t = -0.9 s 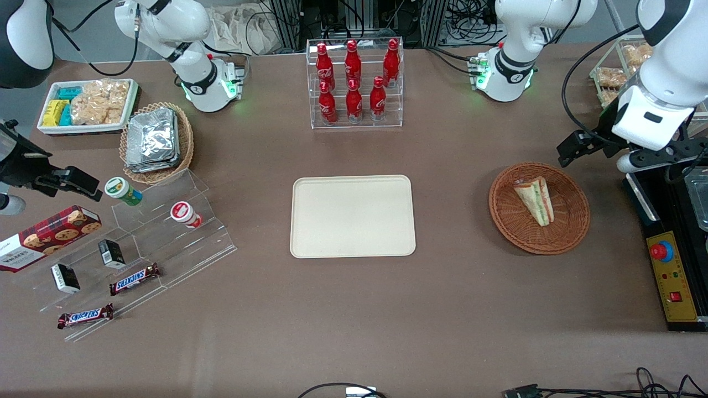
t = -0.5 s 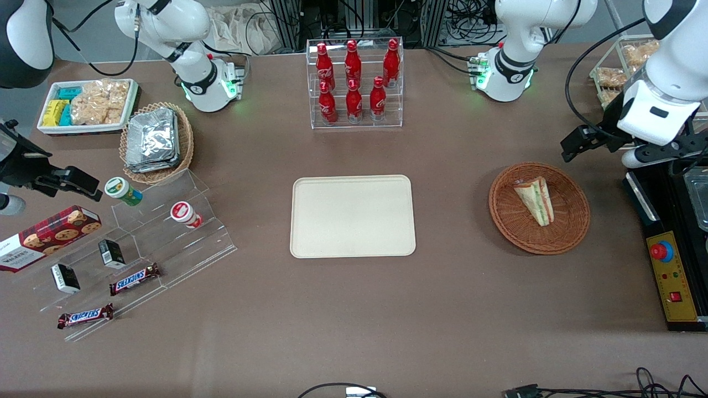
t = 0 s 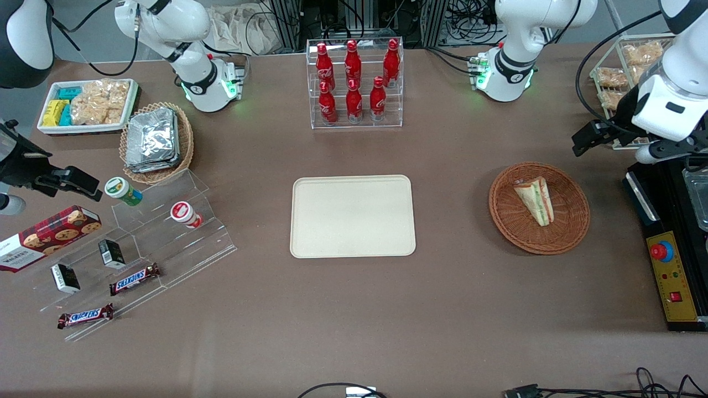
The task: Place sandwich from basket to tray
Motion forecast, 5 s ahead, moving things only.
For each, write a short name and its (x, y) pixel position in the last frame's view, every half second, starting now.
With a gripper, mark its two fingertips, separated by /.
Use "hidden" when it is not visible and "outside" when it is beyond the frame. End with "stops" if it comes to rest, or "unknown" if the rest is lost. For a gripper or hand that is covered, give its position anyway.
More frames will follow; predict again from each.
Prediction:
wrapped triangular sandwich: (535, 200) (535, 200) (535, 200) (535, 200) (535, 200) (535, 201) (536, 197) (537, 189) (537, 180) hidden hidden
gripper: (577, 153)/(619, 142) (557, 176)/(593, 166) (546, 191)/(575, 180) (537, 204)/(564, 193) (528, 204)/(553, 192) (528, 203)/(549, 194) (533, 202)/(542, 199) (562, 178)/(569, 176) (578, 166)/(586, 165) (458, 167)/(466, 166) (413, 186)/(419, 186)

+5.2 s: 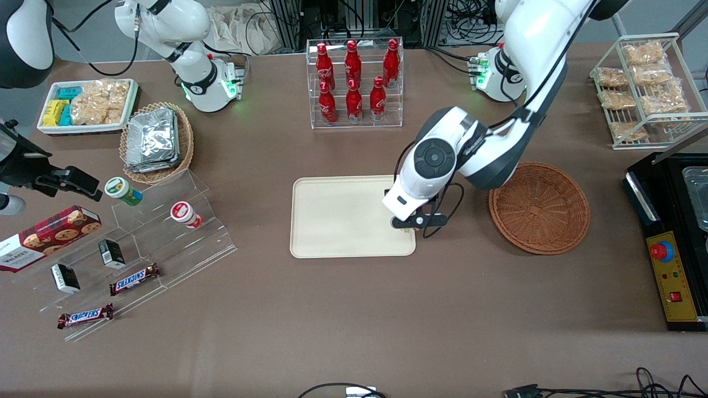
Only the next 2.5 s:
gripper: (405, 202)/(410, 201) (399, 214)/(404, 214) (394, 215)/(405, 215) (385, 216)/(413, 215) (397, 220)/(428, 216) (496, 192)/(535, 183)

